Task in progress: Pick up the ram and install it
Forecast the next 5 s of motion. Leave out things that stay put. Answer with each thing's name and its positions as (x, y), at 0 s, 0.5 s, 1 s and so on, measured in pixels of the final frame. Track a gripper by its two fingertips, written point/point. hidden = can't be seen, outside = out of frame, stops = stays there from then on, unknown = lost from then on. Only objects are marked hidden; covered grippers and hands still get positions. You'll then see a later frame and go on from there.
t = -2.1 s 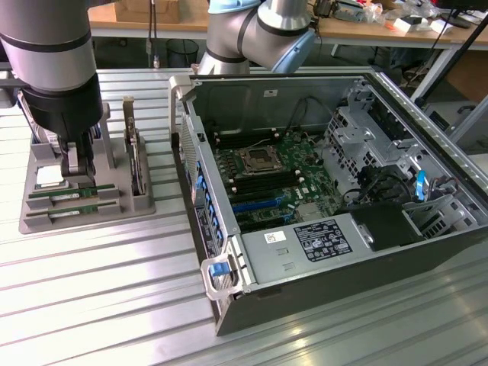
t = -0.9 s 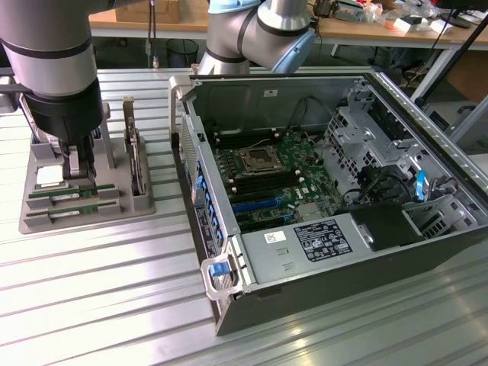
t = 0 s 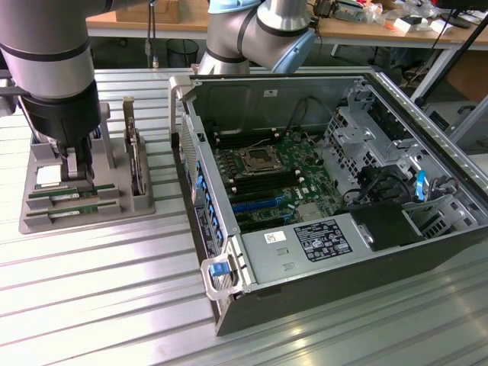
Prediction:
gripper: (87, 179)/(87, 189) (87, 179)/(87, 190) (87, 179)/(87, 190) (86, 181)/(87, 191) (84, 182)/(85, 193) (82, 184)/(83, 194) (81, 185)/(82, 196) (81, 186)/(81, 196) (79, 188)/(80, 198) stops

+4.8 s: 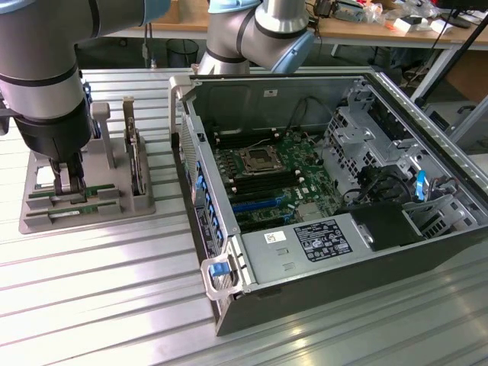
gripper: (79, 190)/(79, 200) (78, 190)/(79, 200) (78, 190)/(79, 201) (77, 191)/(78, 202) (77, 192)/(78, 202) (77, 193)/(78, 203) (78, 194)/(79, 204) (76, 197)/(77, 207) (76, 200)/(77, 210) stops

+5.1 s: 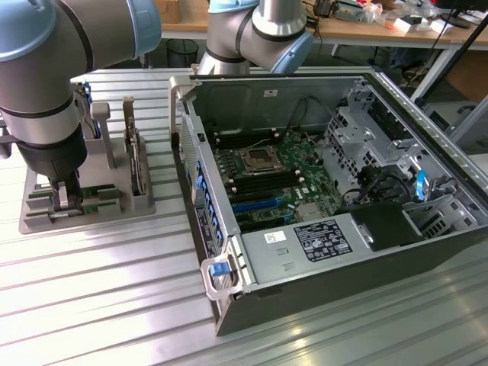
green RAM stick: (72, 212) (72, 212) (72, 212) (72, 212) (72, 211) (72, 211) (71, 208) (70, 204) (68, 201) (66, 198) (65, 196)
gripper: (76, 203)/(77, 213) (76, 203)/(77, 213) (75, 198)/(77, 217) (76, 205)/(76, 211) (76, 207)/(76, 209) (76, 207)/(76, 209) (75, 204)/(75, 205) (73, 201)/(73, 202) (72, 197)/(72, 199) (70, 194)/(70, 195) (69, 191)/(69, 193)

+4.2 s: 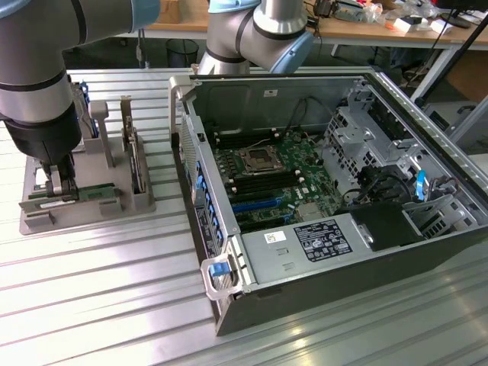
green RAM stick: (67, 200) (66, 197) (64, 195) (63, 193) (62, 190) (60, 187) (58, 184) (57, 181) (56, 178) (54, 175) (53, 172)
gripper: (71, 196)/(71, 197) (70, 193)/(70, 194) (69, 191)/(69, 192) (68, 188)/(68, 190) (67, 185)/(67, 187) (65, 183)/(65, 184) (64, 179)/(64, 181) (63, 177)/(63, 178) (61, 174)/(62, 175) (60, 170)/(60, 172) (59, 167)/(59, 168)

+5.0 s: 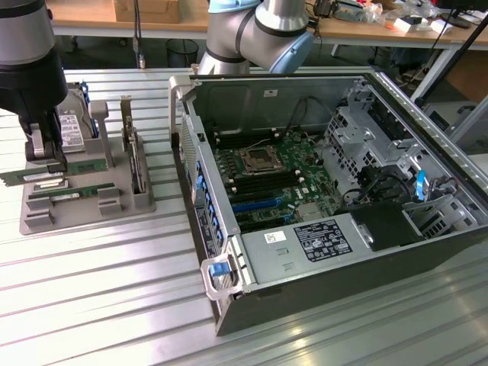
green RAM stick: (53, 172) (51, 169) (50, 165) (48, 162) (47, 159) (45, 155) (44, 153) (43, 150) (42, 149) (41, 147) (40, 144)
gripper: (59, 167)/(59, 168) (57, 164)/(58, 166) (56, 161)/(56, 162) (54, 157)/(54, 159) (53, 154)/(53, 156) (52, 151)/(52, 153) (50, 148)/(50, 149) (50, 146)/(50, 147) (48, 144)/(49, 145) (48, 141)/(48, 143) (47, 139)/(47, 141)

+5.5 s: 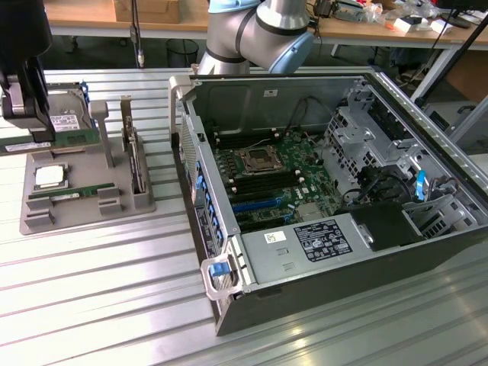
green RAM stick: (39, 142) (38, 139) (37, 137) (36, 134) (35, 132) (34, 129) (32, 126) (31, 122) (29, 116) stops
gripper: (46, 137)/(46, 138) (45, 135)/(45, 136) (44, 132)/(44, 134) (43, 130)/(43, 132) (42, 128)/(42, 130) (41, 125)/(41, 127) (40, 123)/(40, 124) (37, 117)/(37, 118) (35, 112)/(35, 113) stops

